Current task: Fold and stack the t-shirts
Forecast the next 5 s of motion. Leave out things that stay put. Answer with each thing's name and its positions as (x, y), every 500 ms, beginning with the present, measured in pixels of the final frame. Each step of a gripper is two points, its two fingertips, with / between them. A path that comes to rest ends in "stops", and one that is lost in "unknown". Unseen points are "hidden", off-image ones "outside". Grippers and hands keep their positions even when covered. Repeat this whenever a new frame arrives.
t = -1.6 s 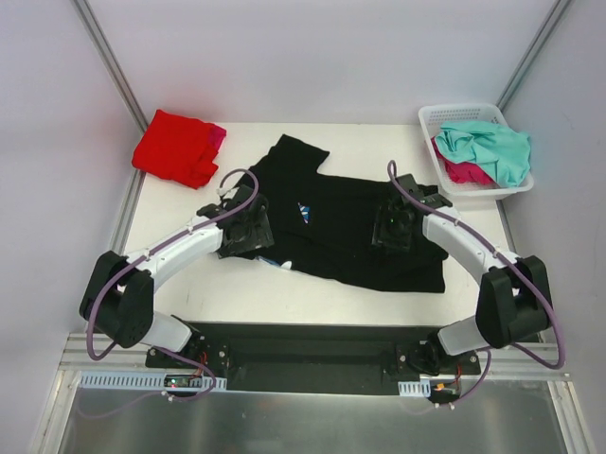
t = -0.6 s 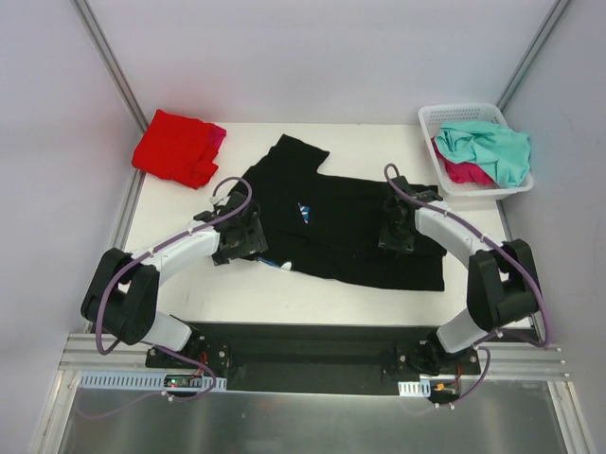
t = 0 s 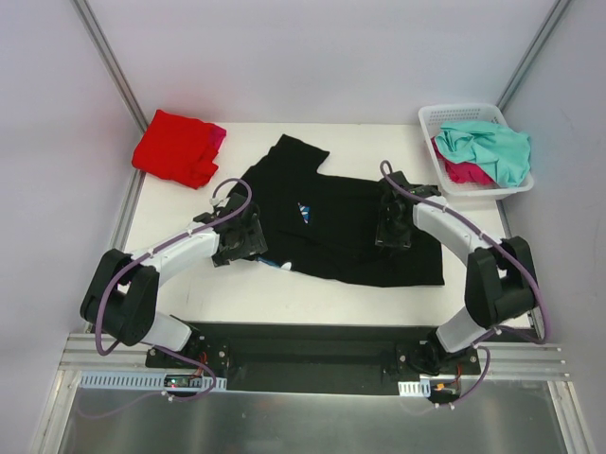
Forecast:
robot's left gripper: (228, 260)/(260, 250) (226, 259)/(258, 249) (226, 256)/(254, 243) (218, 247)/(249, 237) (224, 236)/(257, 231) (220, 253)/(252, 249) (220, 252)/(251, 247) (219, 253)/(249, 246) (208, 255)/(238, 244) stops
robot's right gripper: (380, 250)/(390, 252) (382, 255)/(392, 257) (388, 262)/(399, 264) (390, 261)/(401, 263) (391, 261)/(401, 264) (395, 256)/(403, 258) (399, 268)/(406, 271) (401, 263)/(407, 266) (403, 267)/(408, 270) (409, 288)/(414, 293) (400, 280)/(408, 284)

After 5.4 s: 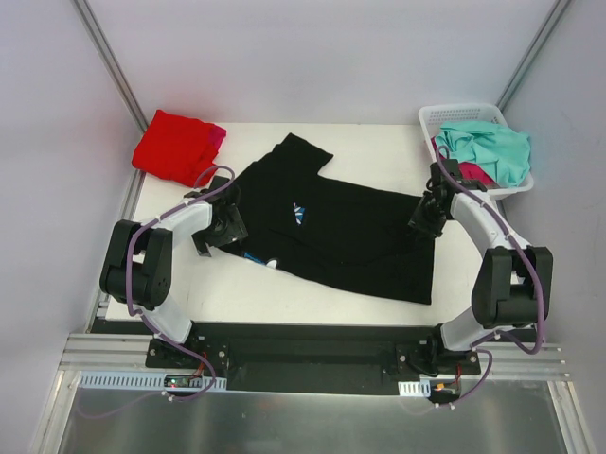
robot's left gripper: (207, 254)/(236, 244) (207, 254)/(236, 244) (207, 254)/(236, 244) (208, 254)/(236, 244) (209, 254)/(237, 244) (211, 255)/(239, 245) (215, 255)/(244, 247) (215, 256)/(245, 248) (215, 255)/(244, 247) (214, 255)/(243, 248) (223, 227)/(255, 220)
robot's right gripper: (410, 233)/(417, 237) (435, 247)/(441, 251) (433, 250)/(439, 254) (427, 251)/(430, 253) (428, 247)/(428, 247) (431, 245)/(431, 245) (442, 267)/(442, 267) (439, 271)/(439, 271) (439, 262)/(439, 262) stops

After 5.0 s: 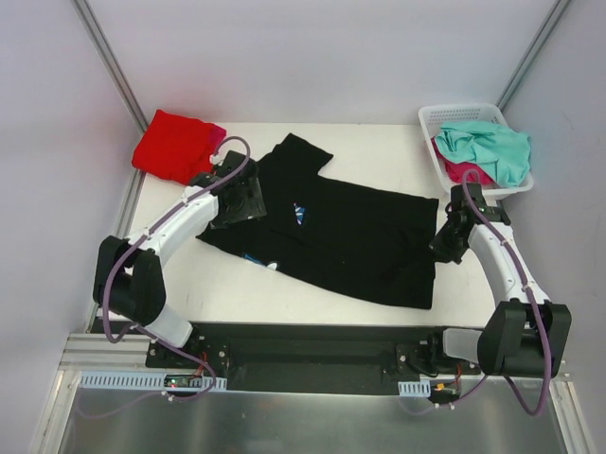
robot's left gripper: (227, 224)/(259, 217) (266, 221)/(292, 218) (268, 221)/(293, 217) (268, 224)/(282, 222) (269, 225)/(282, 223) (274, 228)/(276, 227) (268, 223)/(269, 223) (259, 221)/(261, 220) (262, 217)/(263, 216) (268, 206)/(270, 206) (275, 204)/(277, 204)

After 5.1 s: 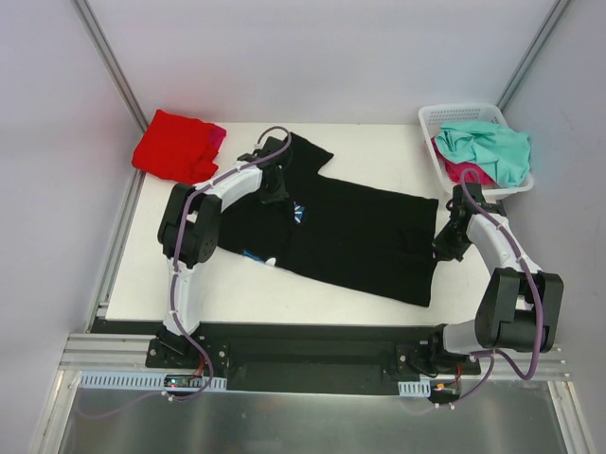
robot's left gripper: (277, 203)/(278, 203) (277, 198)/(281, 197) (254, 196)/(285, 191) (238, 190)/(271, 184) (222, 231)/(254, 224) (218, 235)/(250, 228) (221, 234)/(251, 225) (221, 231)/(251, 221) (219, 231)/(250, 221) (218, 235)/(249, 224) (217, 245)/(247, 234)
robot's right gripper: (439, 258)/(439, 258) (437, 259)/(438, 260) (432, 239)/(445, 249) (376, 219)/(390, 222) (347, 227)/(359, 228) (327, 245)/(338, 244) (329, 268)/(339, 268) (334, 274)/(344, 274) (351, 275)/(360, 275) (349, 267)/(359, 267) (362, 280)/(372, 281)

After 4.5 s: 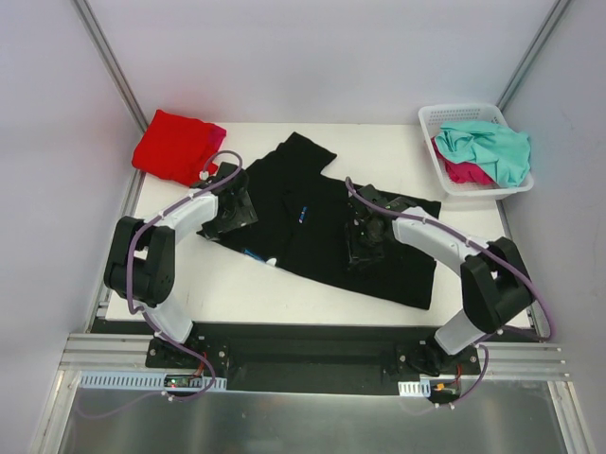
black t-shirt with blue print: (323, 225) (323, 224) (323, 222) (327, 221) (329, 221) (329, 221) (325, 224) (315, 230) stops
robot's left gripper: (218, 236)/(248, 225) (216, 246)/(246, 235) (214, 248)/(244, 235) (212, 257)/(241, 243) (214, 254)/(244, 240) (228, 241)/(258, 230) (229, 249)/(259, 237) (218, 272)/(248, 258) (254, 195)/(284, 184) (260, 211)/(289, 202) (254, 204)/(281, 193)
robot's right gripper: (349, 266)/(359, 266) (364, 280)/(374, 281) (372, 272)/(381, 276) (384, 268)/(392, 272) (390, 263)/(399, 266) (382, 257)/(392, 260) (382, 257)/(392, 260) (382, 257)/(391, 259) (380, 258)/(389, 260) (380, 262)/(388, 264) (379, 267)/(386, 269)

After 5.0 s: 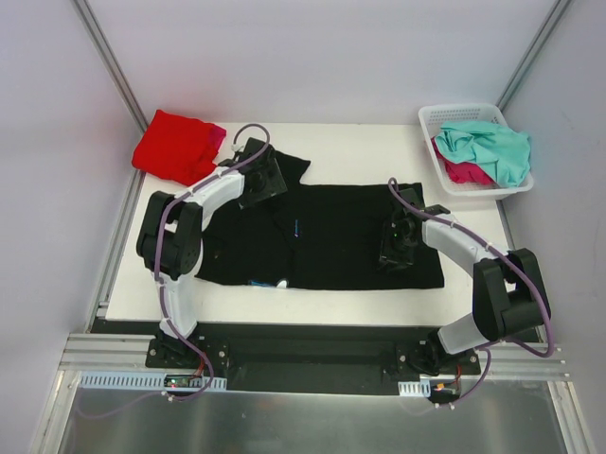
robot's left gripper: (253, 203)/(280, 193) (259, 202)/(273, 196) (266, 191)/(273, 188) (266, 193)/(273, 190) (266, 201)/(271, 199) (268, 199)/(271, 198) (267, 201)/(268, 200) (258, 178)/(259, 178) (260, 177)/(262, 176) (268, 182)/(269, 182) (260, 189)/(284, 184)

